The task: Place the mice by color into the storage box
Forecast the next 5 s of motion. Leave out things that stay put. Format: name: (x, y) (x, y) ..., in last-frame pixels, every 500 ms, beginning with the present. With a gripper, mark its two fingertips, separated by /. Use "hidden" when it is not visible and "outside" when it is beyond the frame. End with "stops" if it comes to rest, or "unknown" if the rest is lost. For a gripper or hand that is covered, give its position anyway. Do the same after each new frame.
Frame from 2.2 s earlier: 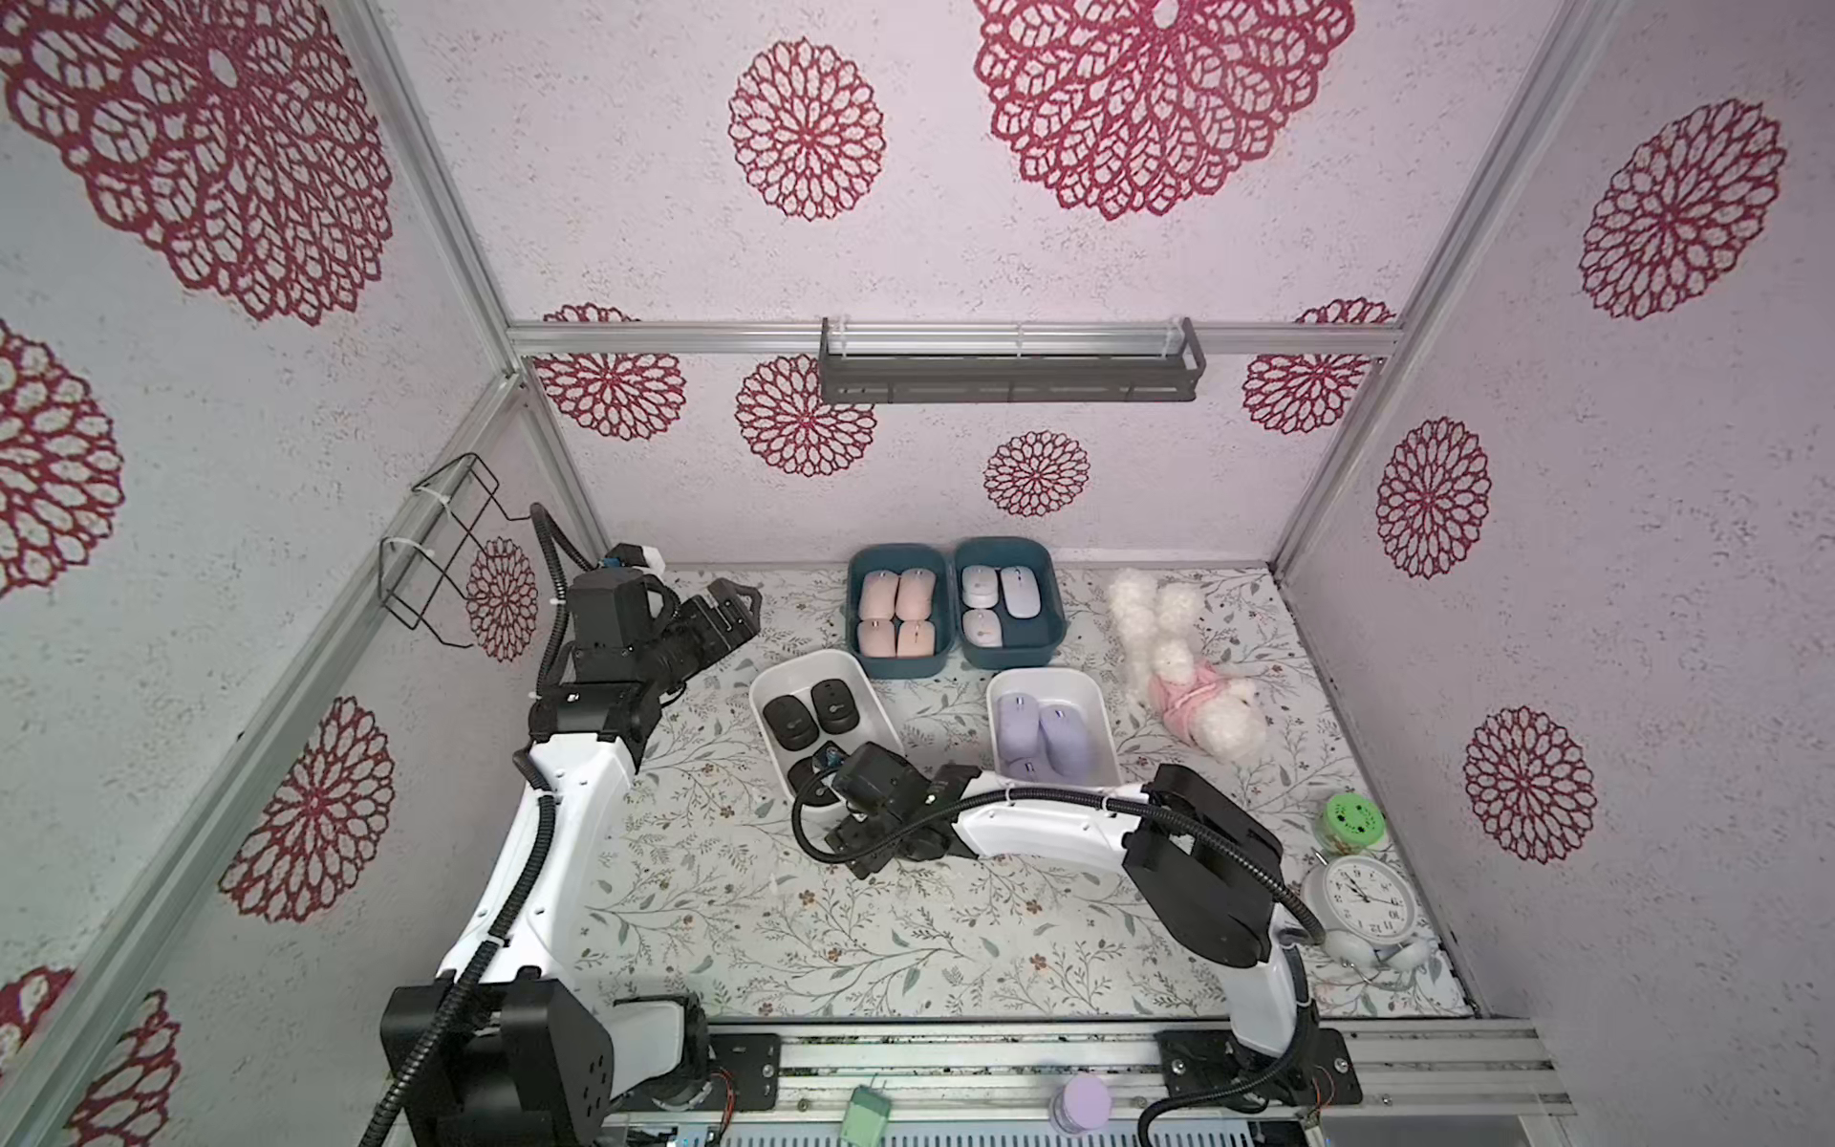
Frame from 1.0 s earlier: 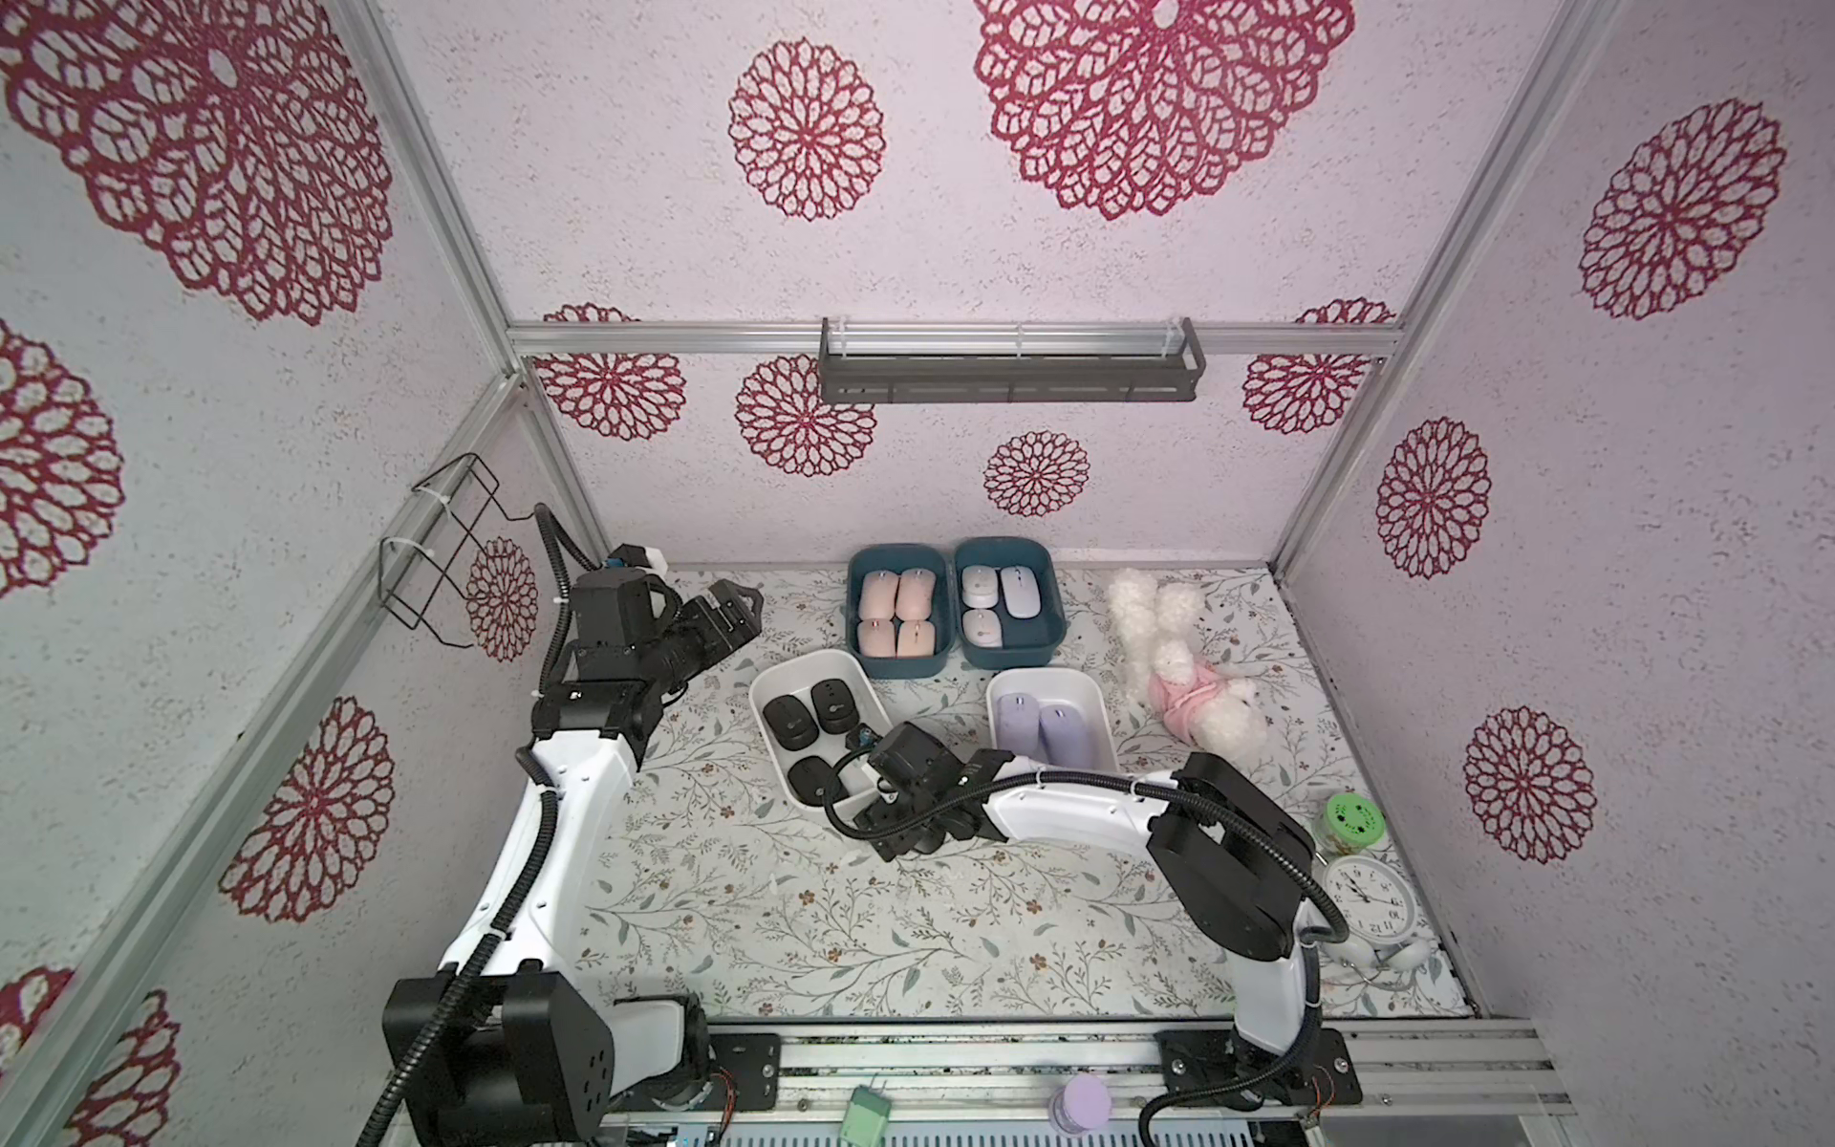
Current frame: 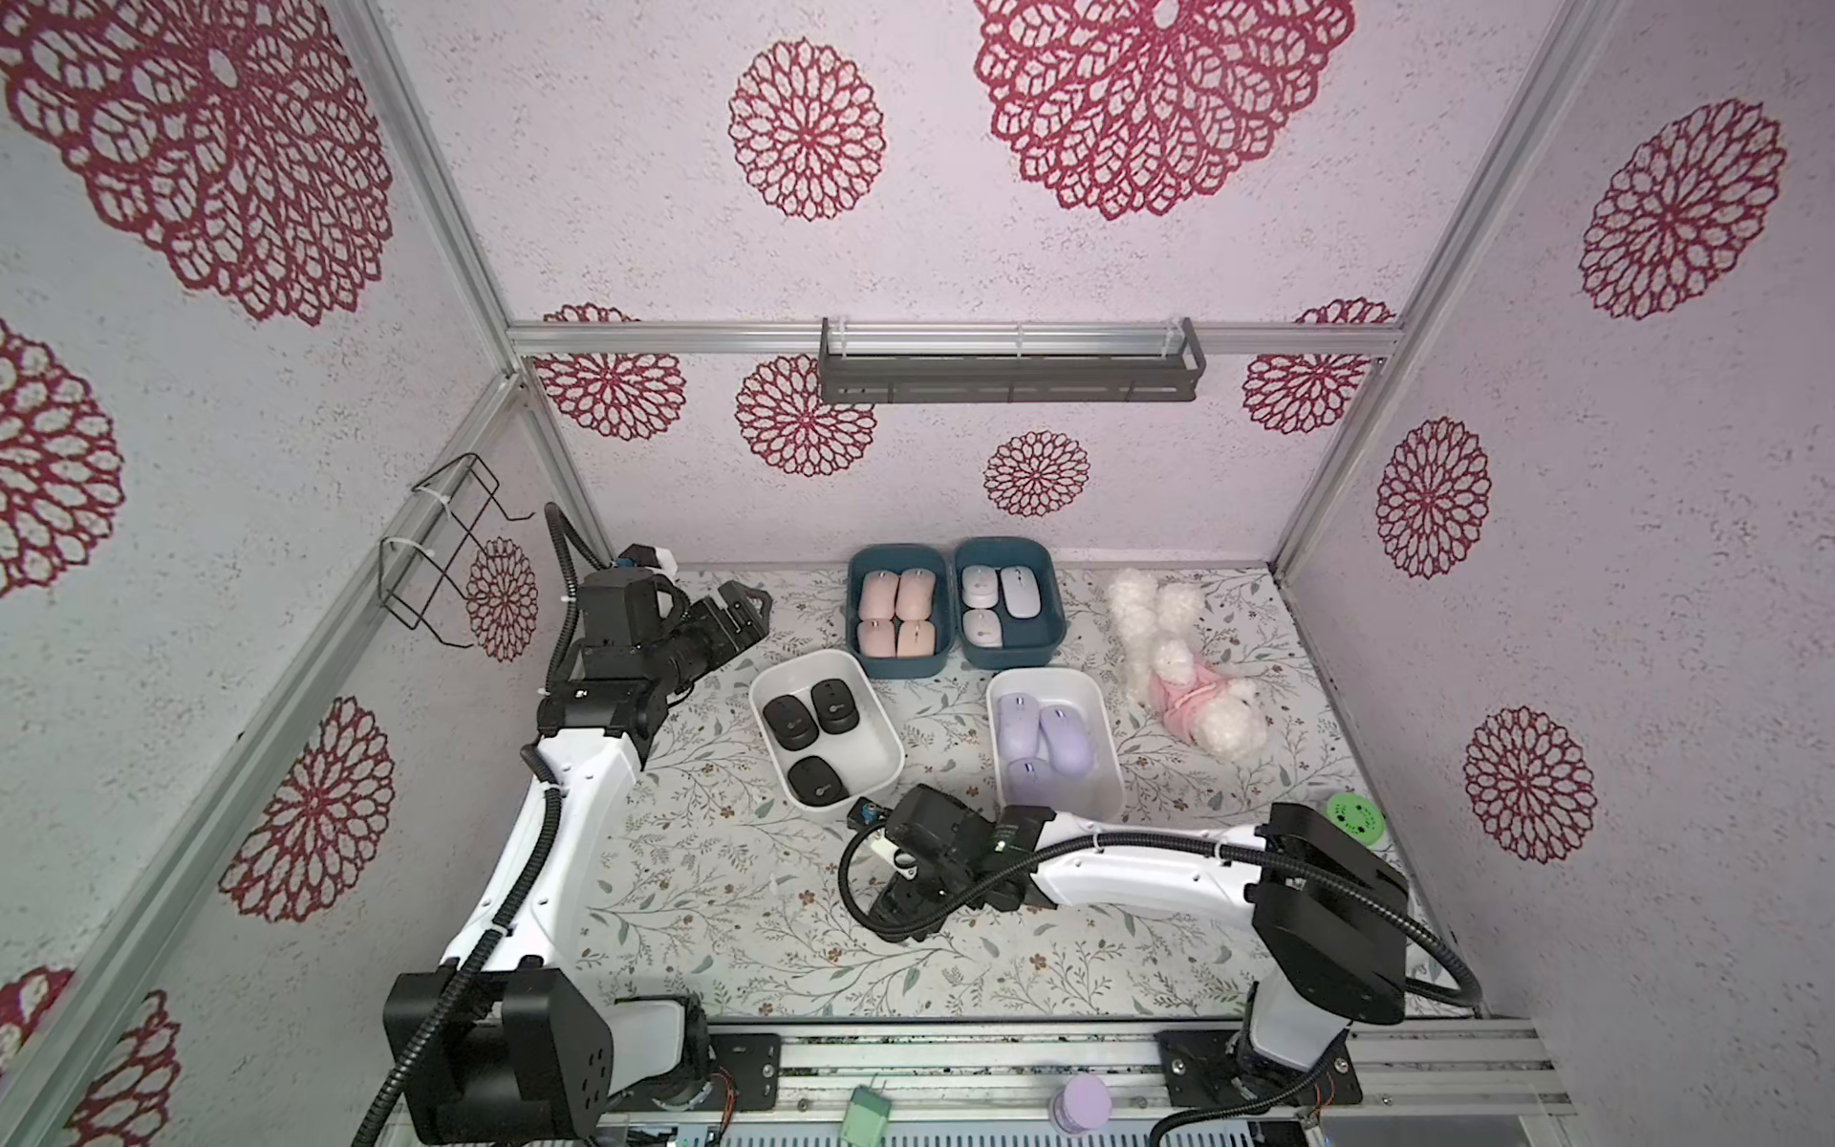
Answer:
black mouse: (892, 906) (886, 900) (883, 898) (885, 900) (902, 900) (909, 900) (880, 822) (857, 762) stops
robot's left gripper: (715, 635)/(770, 598) (755, 651)/(810, 616) (742, 650)/(798, 614) (730, 646)/(786, 608) (730, 646)/(786, 608) (730, 646)/(785, 608) (719, 646)/(773, 606) stops
robot's right gripper: (883, 912)/(915, 862) (938, 908)/(974, 868) (883, 843)/(927, 806) (861, 883)/(915, 853) (884, 894)/(929, 869) (894, 908)/(932, 883) (871, 827)/(909, 803) (840, 764)/(875, 744) (837, 758)/(875, 735) (837, 745)/(878, 720) (863, 701)/(896, 682)

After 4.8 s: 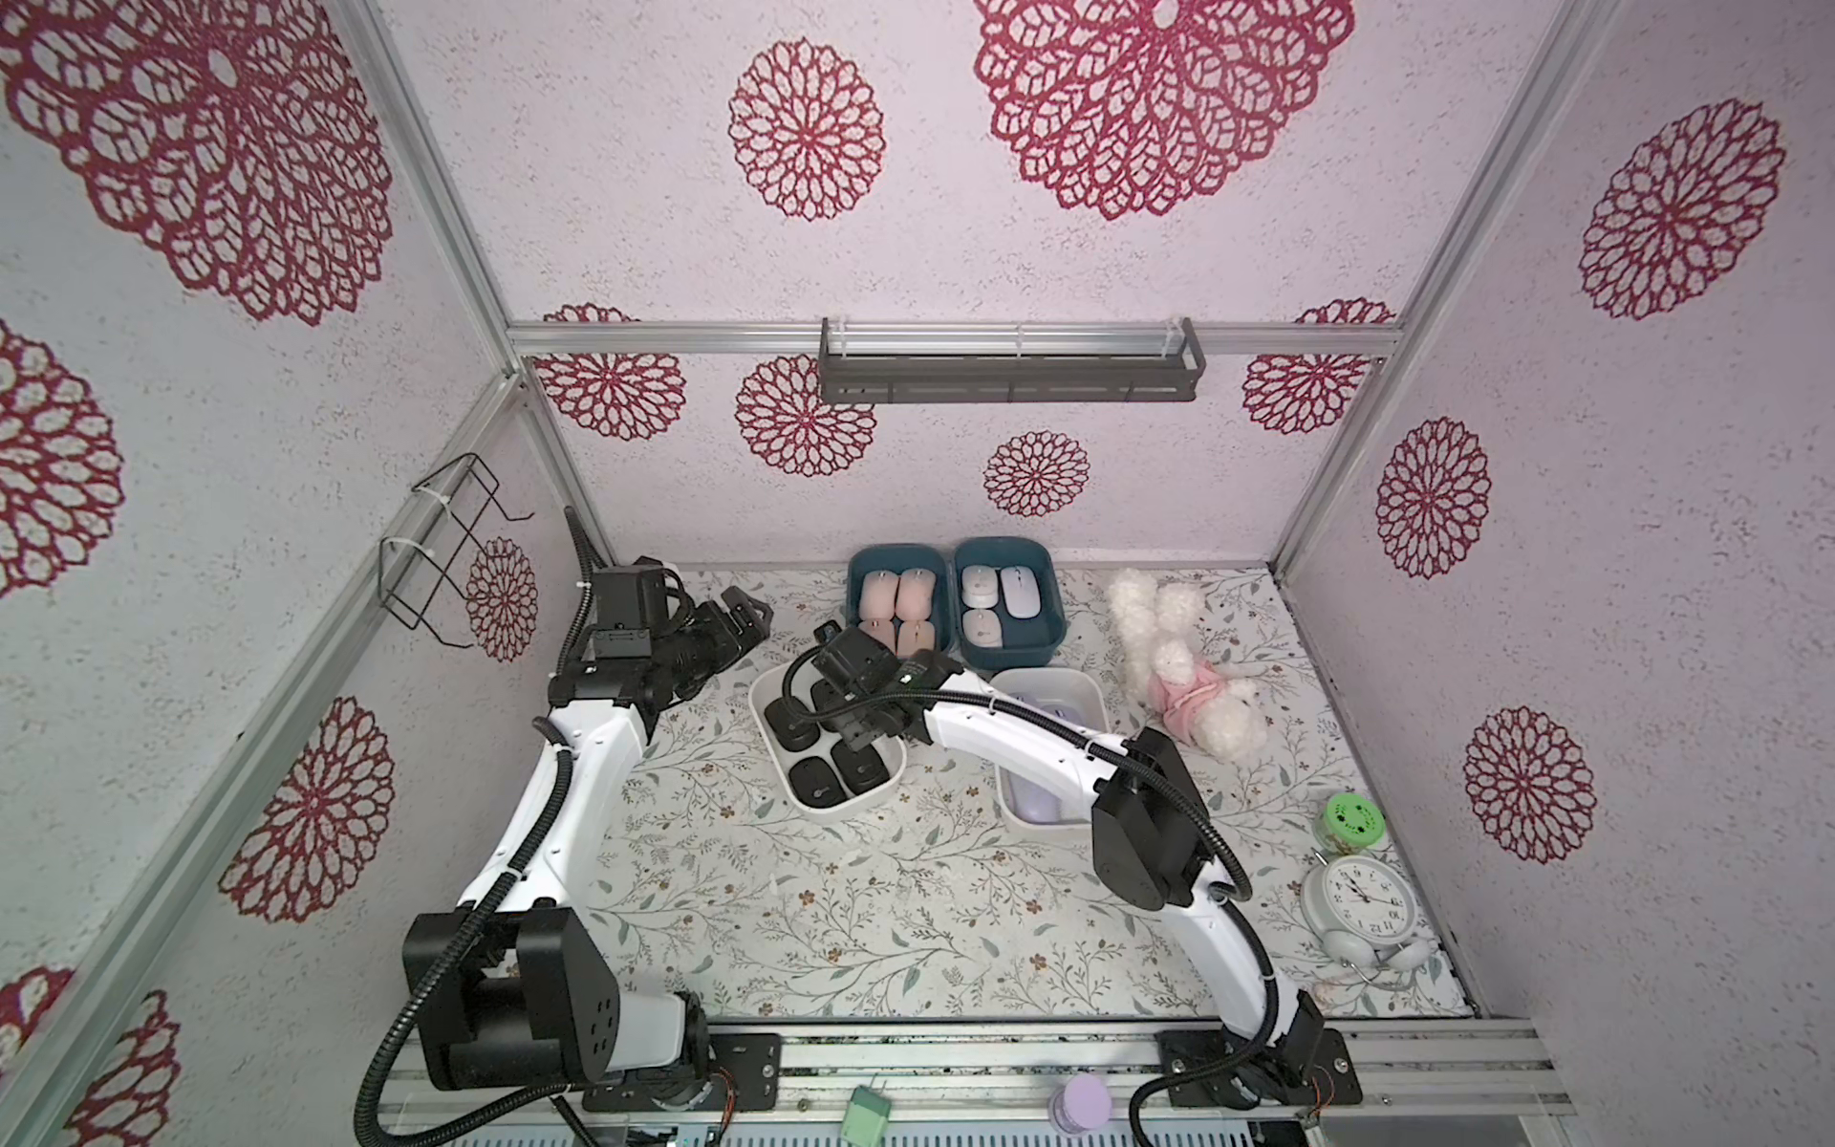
black mouse: (860, 763) (860, 763) (863, 766) (918, 797) (908, 807) stops
white tray of black mice: (826, 728) (826, 728) (829, 734) (891, 758) stops
white tray of purple mice: (1052, 746) (1052, 746) (1052, 746) (1052, 746) (1052, 746) (1052, 746) (1045, 748) (1023, 756) stops
robot's left gripper: (717, 654)/(769, 611) (717, 654)/(768, 611) (716, 654)/(767, 611) (715, 654)/(765, 610) (715, 654)/(765, 609) (719, 653)/(769, 609) (722, 657)/(774, 615) (722, 657)/(775, 615) (740, 636)/(810, 613) (661, 727)/(741, 710) (618, 741)/(691, 717)
robot's right gripper: (848, 716)/(883, 693) (874, 715)/(898, 702) (886, 726)/(890, 724) (953, 763)/(958, 762) (937, 764)/(953, 762) (1084, 718)/(1113, 719) (1100, 752)/(1105, 752) (1056, 762)/(1076, 762) (1062, 696)/(1131, 698) (1119, 734)/(1194, 737) (1166, 736)/(1241, 735)

